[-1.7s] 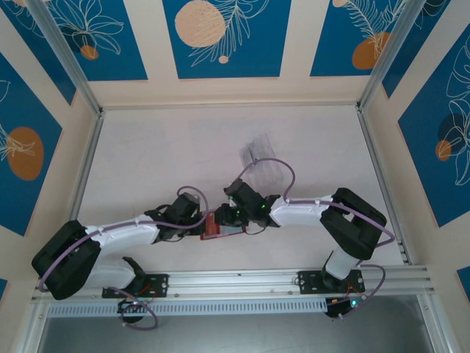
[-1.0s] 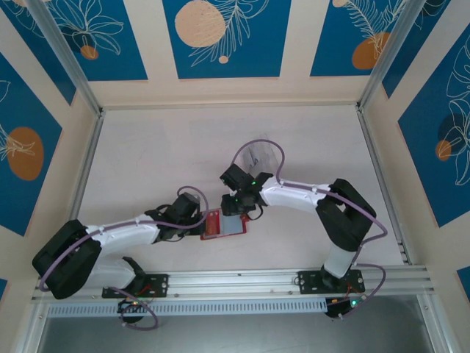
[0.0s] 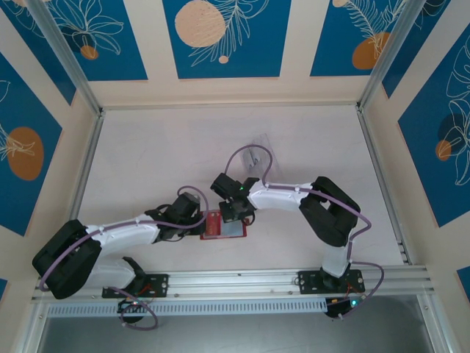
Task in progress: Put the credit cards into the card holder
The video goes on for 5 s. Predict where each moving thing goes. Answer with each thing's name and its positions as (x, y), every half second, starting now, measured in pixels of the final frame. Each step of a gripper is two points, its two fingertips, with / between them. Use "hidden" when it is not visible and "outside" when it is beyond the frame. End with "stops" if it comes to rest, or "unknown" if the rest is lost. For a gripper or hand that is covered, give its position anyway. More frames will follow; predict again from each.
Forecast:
robot's left gripper: (199, 225)/(204, 225) (199, 225)/(203, 225) (199, 226)/(204, 226) (198, 227)/(203, 227) (192, 230)/(198, 230) (184, 229)/(194, 229) (194, 226)/(205, 227) (197, 226)/(205, 227) stops
robot's right gripper: (231, 216)/(233, 216) (233, 216)/(234, 216) (227, 214)/(228, 214) (215, 218)/(218, 218) (202, 214)/(206, 214) (200, 202)/(205, 201) (226, 204)/(230, 204) (244, 160)/(250, 160) (254, 153)/(259, 152) (254, 152)/(259, 151) (254, 153)/(256, 153)

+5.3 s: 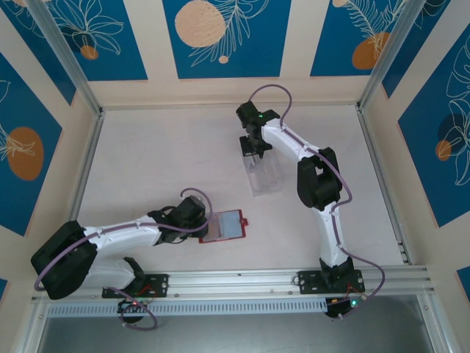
white patterned credit card: (253, 157) (252, 155) (235, 204) (226, 215) (223, 218) (221, 219) (225, 223) stops
robot's right gripper: (253, 152)/(254, 152) (252, 146)/(252, 146) (237, 203)/(238, 203) (229, 213)/(229, 213) (227, 217)/(227, 217) (225, 218)/(225, 218) (229, 222)/(229, 223) (230, 225)/(230, 225) stops

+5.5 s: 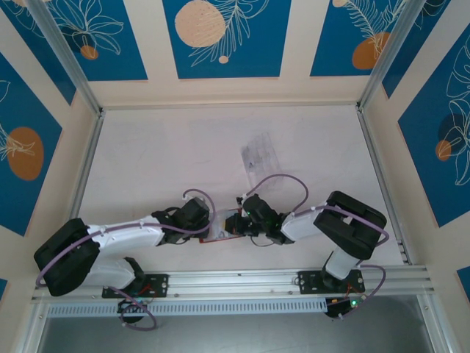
white patterned credit card: (221, 224) (216, 225) (213, 225) (212, 226) (213, 226) (213, 226) (212, 227) (211, 228) stops
robot's left gripper: (200, 226)/(206, 227) (199, 226)/(204, 226) (199, 226)/(204, 227) (198, 227)/(204, 227) (191, 231)/(199, 231) (191, 235)/(195, 235) stops
robot's right gripper: (225, 226)/(225, 226) (218, 226)/(219, 226) (215, 227)/(219, 227) (218, 230)/(227, 230) (226, 217)/(231, 217) (221, 222)/(221, 221) (222, 227)/(223, 227) (216, 230)/(217, 230) (222, 213)/(226, 212) (225, 217)/(231, 214) (225, 218)/(225, 218)

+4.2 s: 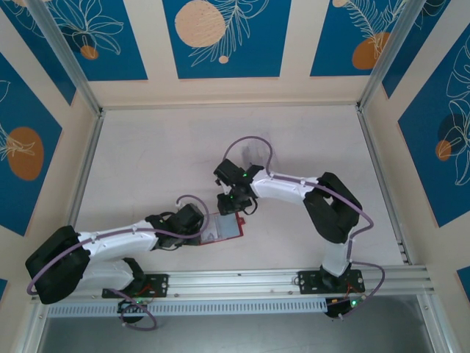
robot's left gripper: (191, 234)/(195, 235) (191, 234)/(195, 235) (192, 234)/(195, 235) (192, 234)/(195, 235) (192, 234)/(196, 235) (191, 234)/(196, 235) (191, 233)/(197, 234) (191, 234)/(197, 234) (187, 227)/(199, 228) (197, 228)/(208, 229) (201, 228)/(208, 229)
robot's right gripper: (224, 212)/(229, 210) (225, 217)/(230, 215) (225, 218)/(225, 218) (219, 218)/(220, 218) (202, 220)/(205, 220) (201, 221)/(207, 221) (212, 212)/(216, 212) (207, 226)/(207, 226) (212, 216)/(215, 216) (230, 193)/(237, 192) (246, 154)/(254, 153)

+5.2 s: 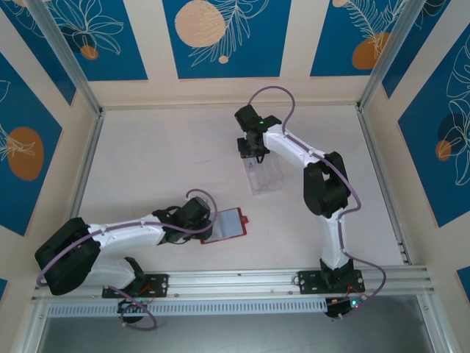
white patterned credit card: (254, 157) (254, 157) (253, 157) (251, 158) (250, 157) (247, 158) (237, 177) (227, 210) (221, 215) stops
robot's right gripper: (246, 153)/(254, 152) (246, 153)/(253, 152) (246, 154)/(251, 153) (244, 156)/(249, 155) (247, 156)/(247, 156) (246, 145)/(246, 145) (241, 183)/(242, 183) (226, 206)/(226, 206) (224, 212)/(224, 212) stops

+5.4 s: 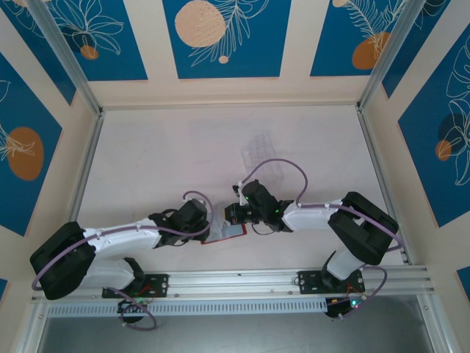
white patterned credit card: (221, 218) (223, 220) (226, 221) (226, 221) (224, 221) (222, 224) (219, 225) (217, 225) stops
robot's right gripper: (225, 214)/(225, 214) (227, 217)/(228, 217) (230, 218)/(231, 218) (230, 217)/(230, 217) (229, 218)/(229, 218) (227, 223)/(227, 223) (224, 223)/(225, 223) (219, 223)/(220, 223) (217, 227)/(223, 226) (223, 225)/(229, 225) (226, 221)/(227, 221)

